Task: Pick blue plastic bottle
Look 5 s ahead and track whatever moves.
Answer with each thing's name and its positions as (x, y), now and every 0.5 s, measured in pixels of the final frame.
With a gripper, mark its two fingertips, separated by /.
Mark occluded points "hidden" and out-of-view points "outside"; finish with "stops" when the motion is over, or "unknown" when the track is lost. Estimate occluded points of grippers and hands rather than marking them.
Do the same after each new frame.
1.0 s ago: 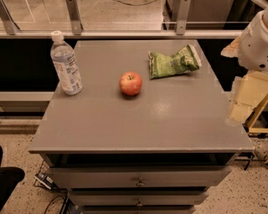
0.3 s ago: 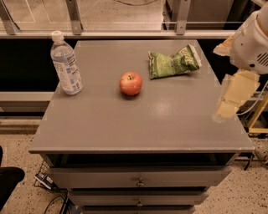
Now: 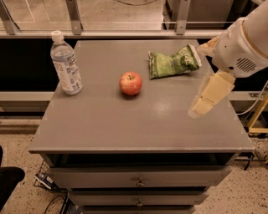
robot gripper: (192, 115)/(198, 49) (169, 114)/(183, 54) (149, 110)/(172, 55) (137, 102)/(163, 47) (121, 99)/(149, 48) (99, 95)/(128, 48) (79, 92)/(108, 48) (70, 85)/(97, 45) (61, 81)/(88, 43) (53, 82)/(80, 44) (50, 79)/(73, 47)

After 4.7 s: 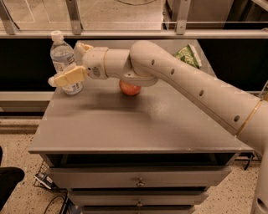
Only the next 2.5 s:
clear plastic water bottle: (66, 66) (63, 67) (61, 68) (58, 65) (57, 57) (55, 49)
robot gripper: (51, 82)/(78, 45) (49, 77)/(71, 48) (47, 73)/(64, 52) (45, 66)/(59, 52) (43, 58)/(58, 43) (41, 49)/(57, 35)

